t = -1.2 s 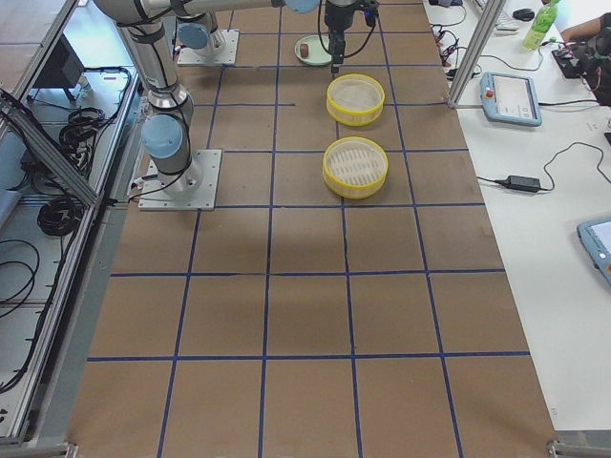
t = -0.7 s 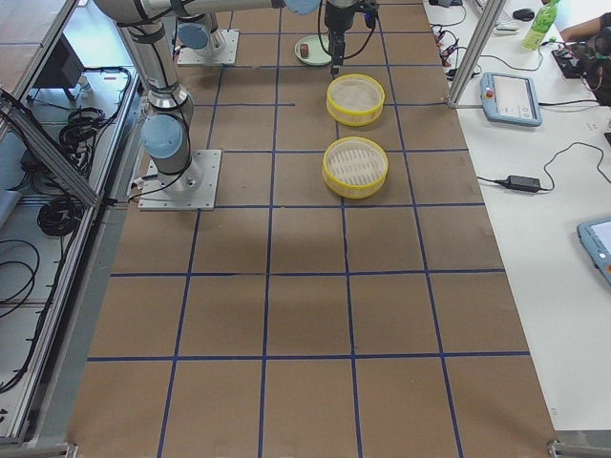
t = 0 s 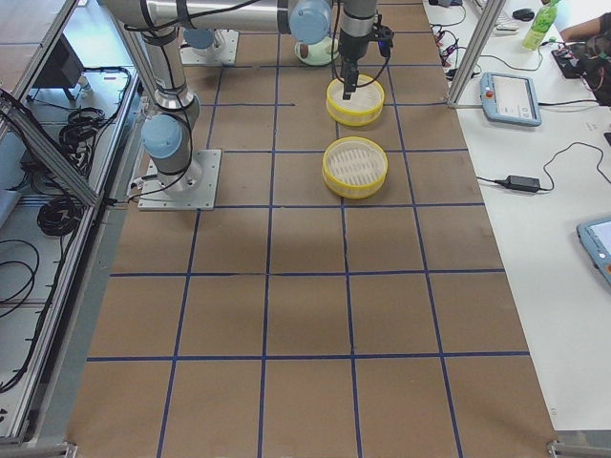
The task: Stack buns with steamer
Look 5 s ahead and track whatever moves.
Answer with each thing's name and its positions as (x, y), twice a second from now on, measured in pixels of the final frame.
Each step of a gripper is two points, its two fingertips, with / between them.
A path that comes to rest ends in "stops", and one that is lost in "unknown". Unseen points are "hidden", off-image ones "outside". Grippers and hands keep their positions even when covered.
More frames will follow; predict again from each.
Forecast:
yellow slatted steamer basket: (355, 168) (355, 168) (355, 168) (355, 168) (355, 168) (355, 168) (356, 162) (361, 130) (366, 98) (363, 85) (358, 84)
white bun: hidden hidden (334, 50) (338, 48) (343, 46) (347, 65) (350, 83) hidden hidden hidden hidden
left gripper: outside outside (334, 50)/(336, 46) (337, 47)/(340, 44) (341, 44)/(344, 41) (345, 53)/(353, 52) (347, 62)/(361, 62) outside outside outside outside
right gripper: (347, 100)/(347, 93) (360, 148)/(361, 140) (367, 182)/(368, 174) (363, 190)/(364, 182) (359, 198)/(360, 190) (358, 197)/(359, 190) (359, 187)/(360, 184) (360, 153)/(362, 149) (361, 118)/(363, 115) (356, 104)/(358, 100) (349, 100)/(351, 96)

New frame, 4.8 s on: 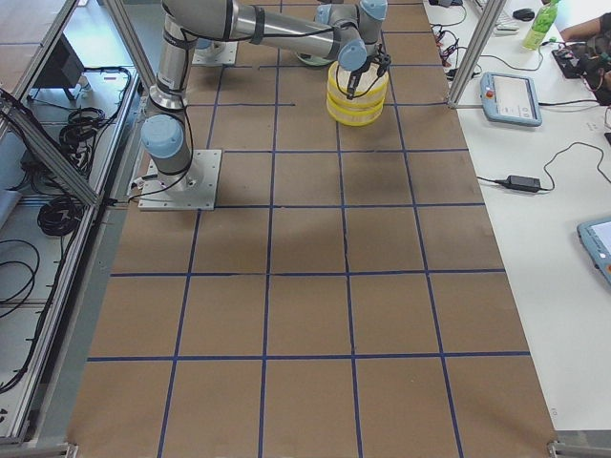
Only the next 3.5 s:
right gripper: (349, 99)/(351, 95) (349, 101)/(351, 97) (350, 103)/(352, 99) (354, 107)/(355, 101) (357, 110)/(359, 103) (357, 109)/(359, 101) (348, 95)/(350, 88) (339, 81)/(340, 74)

